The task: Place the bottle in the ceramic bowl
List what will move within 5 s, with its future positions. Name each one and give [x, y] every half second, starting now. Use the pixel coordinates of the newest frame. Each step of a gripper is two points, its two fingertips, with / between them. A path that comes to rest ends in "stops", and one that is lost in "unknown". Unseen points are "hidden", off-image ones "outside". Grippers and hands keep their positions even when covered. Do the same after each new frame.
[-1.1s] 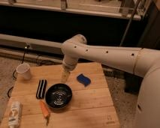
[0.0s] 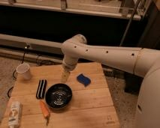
robot's right gripper: [63, 82]/[68, 66] [63, 82]/[68, 66] [63, 82]/[68, 66] [63, 82]/[68, 66] [52, 82]/[56, 65] [33, 91]/[33, 73] [27, 100]/[21, 83] [29, 107]/[15, 95] [26, 110]/[10, 101] [22, 112]/[4, 104] [23, 112]/[6, 105]

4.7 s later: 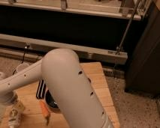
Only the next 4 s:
white labeled bottle: [15, 116] [15, 116] [15, 116] [15, 116] [12, 117] [13, 116] [22, 102] [34, 90] [50, 89]
robot's right gripper: [21, 112]/[4, 104] [23, 112]/[7, 106] [23, 112]/[6, 107] [21, 112]/[10, 108] [20, 111]/[13, 108] [22, 109]/[16, 106] [28, 95]/[22, 91] [46, 85]/[40, 78] [62, 86]/[56, 77]

